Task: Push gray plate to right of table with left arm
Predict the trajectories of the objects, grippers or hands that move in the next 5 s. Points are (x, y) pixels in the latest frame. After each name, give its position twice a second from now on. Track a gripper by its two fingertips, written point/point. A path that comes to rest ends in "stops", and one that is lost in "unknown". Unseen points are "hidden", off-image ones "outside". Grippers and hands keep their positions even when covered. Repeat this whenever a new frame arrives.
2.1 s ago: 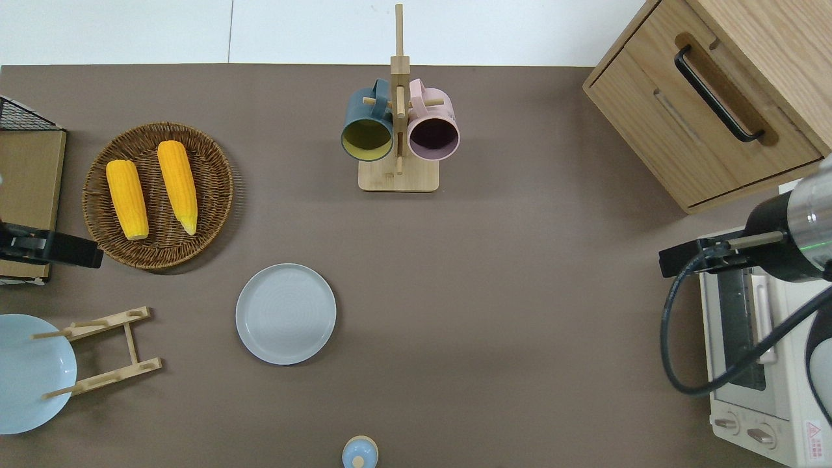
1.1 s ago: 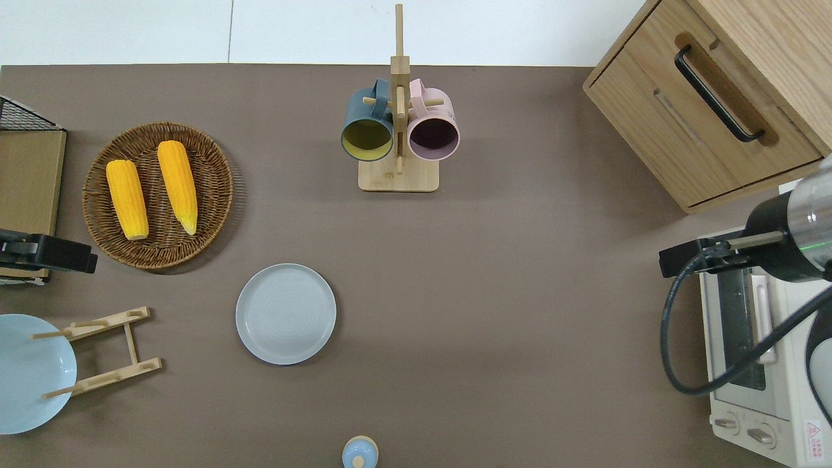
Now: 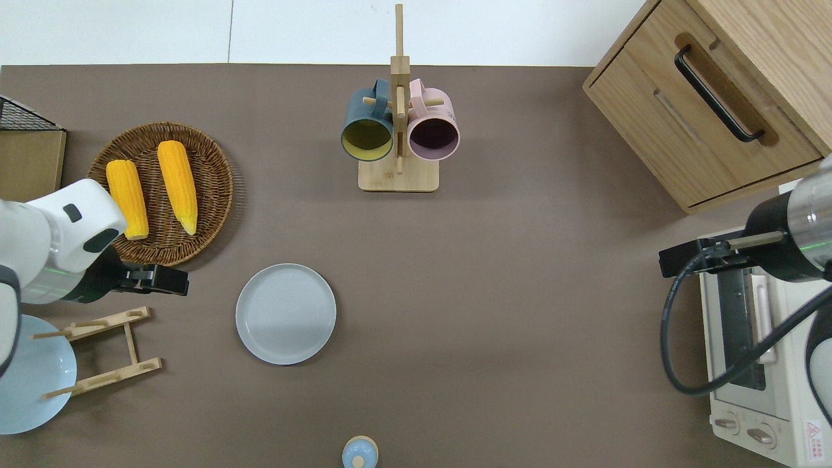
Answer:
gray plate: (286, 313) (286, 313) (286, 313) (286, 313) (286, 313) (287, 314) (290, 315) (297, 315) (322, 320) (357, 324) (418, 320)
robot's left gripper: (182, 290)/(123, 288) (233, 312)/(180, 311) (251, 319)/(203, 320) (256, 326)/(210, 327) (260, 324)/(216, 328) (260, 324)/(229, 329) (246, 324)/(244, 325) (255, 325)/(253, 325) (298, 332)/(297, 332) (345, 332)/(344, 332) (387, 326)/(385, 326)

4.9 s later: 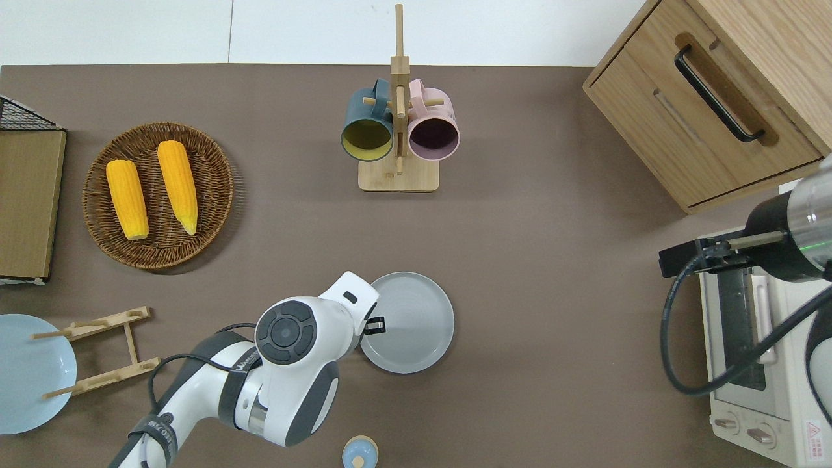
gray plate: (406, 322) (451, 313) (474, 312) stops
robot's left gripper: (377, 328)/(375, 328) (410, 324)/(409, 324) (432, 325)/(431, 326) (434, 325)/(433, 326) (440, 325)/(428, 327) (453, 326)/(409, 333) (443, 324)/(397, 331) (380, 311)/(325, 315) (283, 292)/(222, 293) (200, 281)/(136, 279) (123, 276)/(53, 271)

